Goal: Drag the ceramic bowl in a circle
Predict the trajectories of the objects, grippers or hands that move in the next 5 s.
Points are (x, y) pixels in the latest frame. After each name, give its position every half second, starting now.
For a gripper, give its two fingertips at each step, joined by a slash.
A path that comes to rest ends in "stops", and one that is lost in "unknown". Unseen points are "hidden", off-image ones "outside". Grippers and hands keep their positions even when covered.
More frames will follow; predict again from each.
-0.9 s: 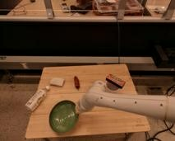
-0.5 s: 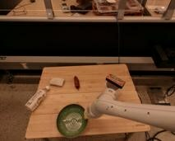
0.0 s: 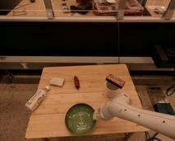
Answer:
green ceramic bowl: (81, 119) (83, 111) (75, 105) (70, 104) (69, 110) (68, 117) (69, 118) (75, 113) (80, 108) (72, 102) (63, 101)
robot's right gripper: (95, 118)/(94, 118) (96, 111)/(95, 111) (91, 102)/(90, 102) (79, 98)/(78, 98) (73, 100)/(72, 101) (76, 112)/(75, 112) (85, 118)/(83, 118) (93, 114)/(92, 114) (95, 107)/(94, 107) (86, 97)/(85, 97) (76, 96)/(75, 96)

